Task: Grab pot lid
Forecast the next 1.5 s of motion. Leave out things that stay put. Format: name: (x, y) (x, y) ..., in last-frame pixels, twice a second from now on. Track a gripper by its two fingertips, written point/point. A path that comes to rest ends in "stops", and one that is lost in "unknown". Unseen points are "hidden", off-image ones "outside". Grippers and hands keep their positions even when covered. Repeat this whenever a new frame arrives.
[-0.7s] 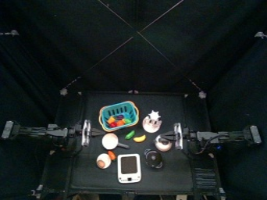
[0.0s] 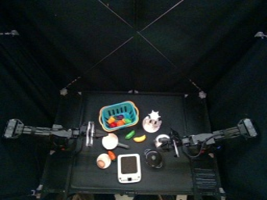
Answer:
right gripper: (159, 147)/(159, 146) (156, 157)/(156, 156) (154, 161)/(153, 156) (153, 162)/(152, 157)

